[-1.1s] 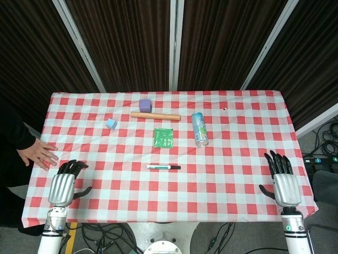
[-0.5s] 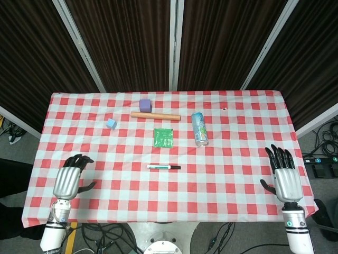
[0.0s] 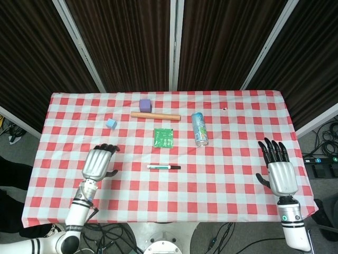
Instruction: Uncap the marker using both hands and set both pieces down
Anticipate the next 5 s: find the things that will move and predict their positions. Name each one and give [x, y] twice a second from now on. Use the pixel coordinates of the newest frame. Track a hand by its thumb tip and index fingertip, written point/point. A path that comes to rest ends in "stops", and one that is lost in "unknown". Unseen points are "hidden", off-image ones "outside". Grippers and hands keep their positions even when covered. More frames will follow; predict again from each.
green and white marker: [161, 167] [161, 167] [161, 167] [161, 167] [161, 167] [161, 165] [167, 164] [179, 164] [184, 160] stops
black marker cap: [175, 167] [175, 167] [175, 167] [175, 167] [175, 167] [176, 163] [182, 160] [194, 161] [200, 157] stops
left robot hand: [117, 171]/[119, 150] [153, 171]/[156, 151] [153, 173]/[155, 158] [153, 171]/[155, 160] [152, 170]/[154, 161] [153, 170]/[155, 161] [159, 169]/[160, 160] [169, 168]/[171, 160] [174, 166]/[176, 157] stops
right robot hand: [257, 174]/[259, 141] [259, 174]/[262, 141] [258, 174]/[260, 142] [258, 174]/[260, 142] [257, 175]/[260, 142] [256, 175]/[258, 142] [249, 172]/[248, 145] [229, 164]/[223, 153] [209, 160]/[204, 152] [204, 158]/[198, 151] [202, 159]/[197, 152]

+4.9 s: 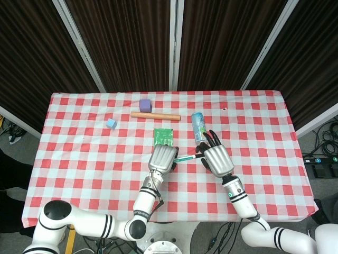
green and white marker: [185, 158] [186, 159] [186, 159] [186, 160] [182, 160] [172, 159] [167, 160] [167, 162] [167, 167] stops
black marker cap: [201, 156] [202, 156] [203, 157] [203, 156] [205, 157] [213, 157] [218, 159] [217, 157] [216, 154] stops
left robot hand: [175, 164]/[177, 156] [176, 165]/[178, 156] [177, 165]/[178, 156] [177, 165]/[178, 157] [173, 166]/[174, 157] [164, 164]/[165, 155] [158, 165]/[159, 156] [158, 166]/[160, 157] [156, 162]/[159, 150] [132, 157]/[133, 139] [89, 171]/[85, 150]
right robot hand: [202, 159]/[196, 152] [202, 159]/[197, 152] [202, 159]/[197, 154] [201, 159]/[199, 155] [203, 159]/[200, 155] [212, 159]/[209, 156] [218, 162]/[215, 157] [225, 165]/[220, 149] [235, 162]/[231, 140] [250, 168]/[249, 144] [266, 183]/[267, 157]

